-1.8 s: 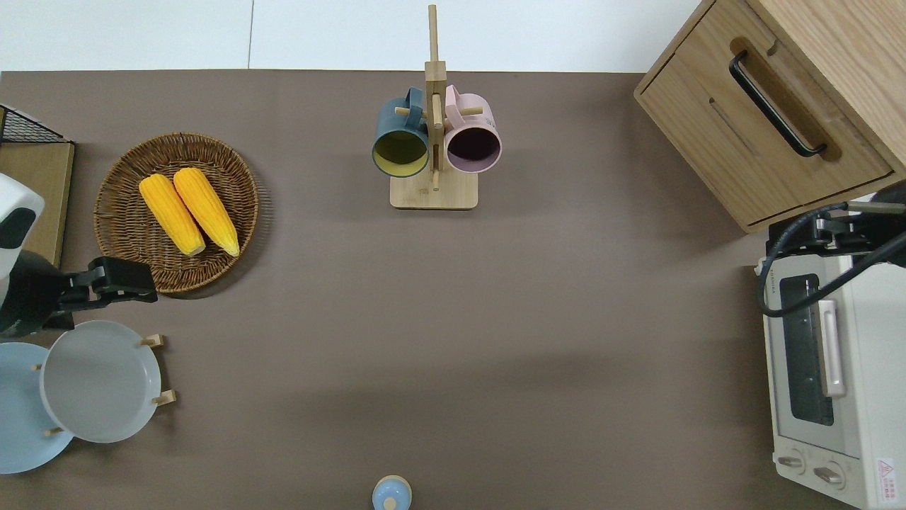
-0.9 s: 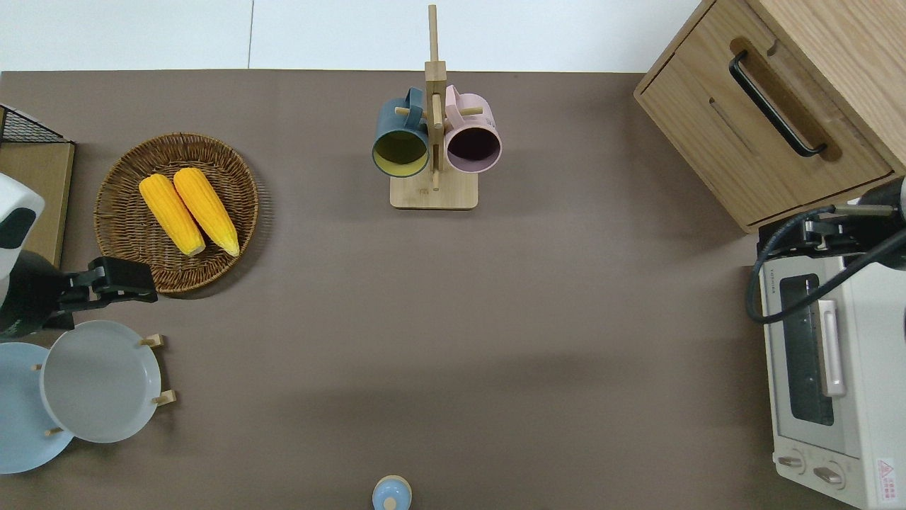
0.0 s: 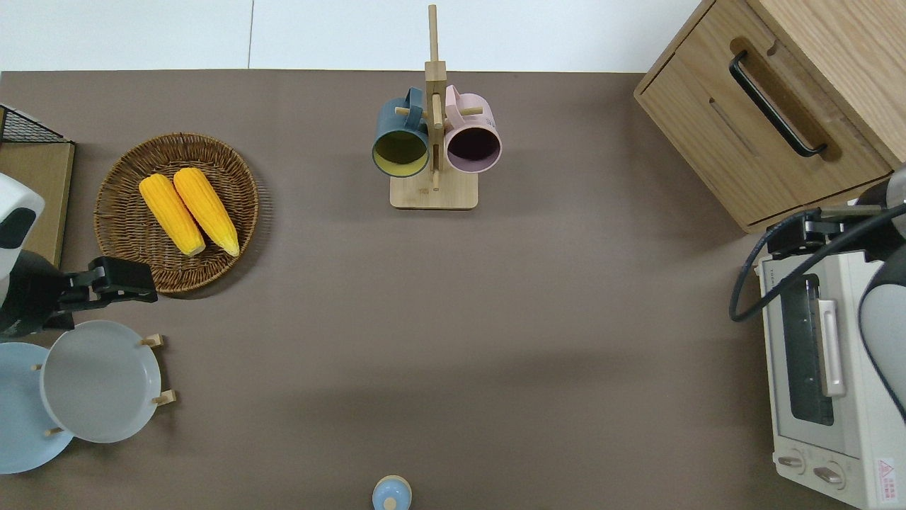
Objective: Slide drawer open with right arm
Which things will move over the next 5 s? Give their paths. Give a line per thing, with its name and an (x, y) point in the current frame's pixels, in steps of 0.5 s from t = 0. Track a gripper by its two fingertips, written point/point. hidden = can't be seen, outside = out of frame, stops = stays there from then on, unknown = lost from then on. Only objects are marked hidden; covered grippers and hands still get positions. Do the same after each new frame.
robot's right gripper: (868, 253)/(782, 251) (884, 236)/(789, 244) (887, 197)/(789, 221) (877, 147)/(790, 183) (844, 99)/(777, 145) (819, 77)/(766, 125) (803, 70)/(754, 115) (757, 88)/(715, 128) (721, 114)/(685, 148) (730, 106)/(696, 138) (757, 83)/(720, 117)

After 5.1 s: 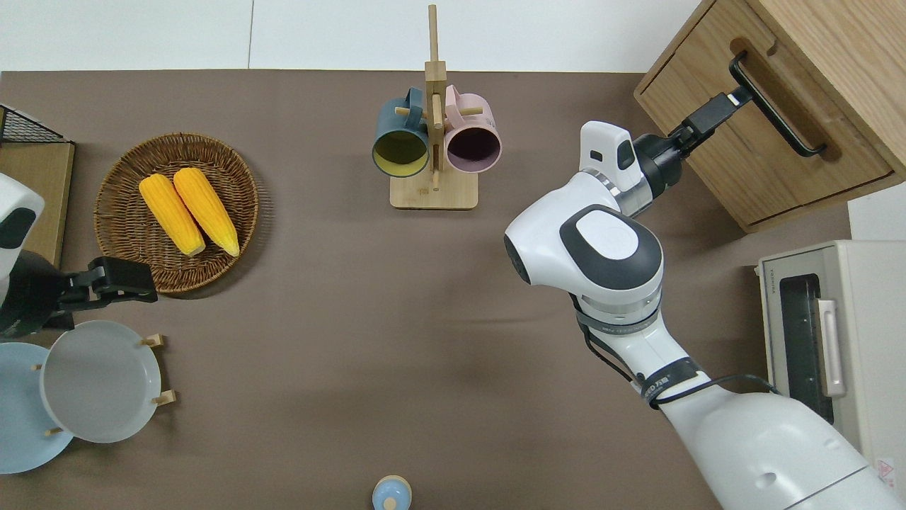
wooden drawer with black handle: (779, 102) (779, 102) (779, 102) (776, 104) (764, 112) (748, 123) (730, 136) (722, 142) (715, 147) stops
small green packet: hidden hidden hidden hidden hidden (763, 140) (723, 166) (705, 179) (691, 188) (680, 196) (683, 198)
robot's right gripper: (759, 81)/(722, 116) (780, 73)/(741, 108) (791, 69)/(753, 102) (780, 80)/(771, 87) (771, 86)/(763, 92) (718, 124)/(711, 129) (668, 157)/(663, 162) (649, 170)/(644, 175) (625, 184)/(621, 188) (619, 188)/(614, 192) (613, 189)/(606, 196)

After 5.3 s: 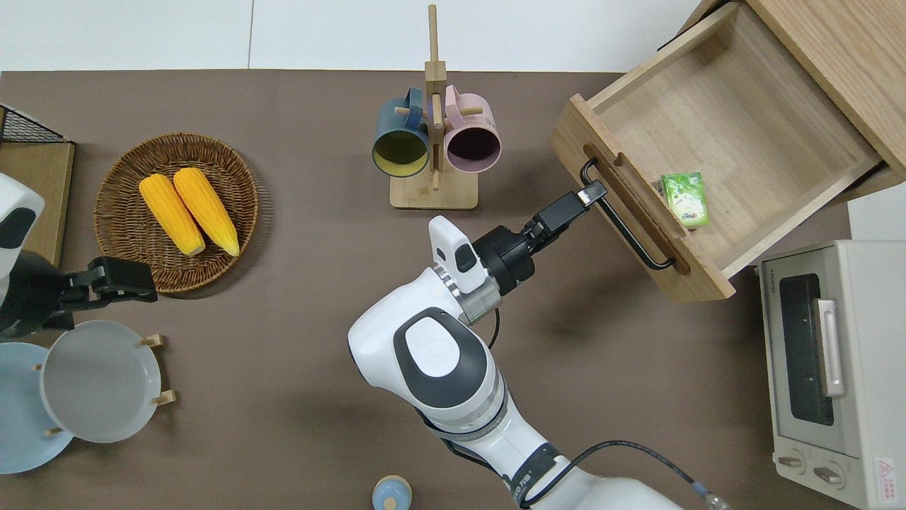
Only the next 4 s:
robot's right gripper: (603, 182)/(585, 200) (600, 180)/(578, 202) (601, 197)/(567, 219) (614, 228)/(553, 247) (662, 253)/(581, 261) (730, 261)/(645, 263) (794, 261)/(711, 262) (863, 259)/(788, 263) (851, 264)/(776, 260)

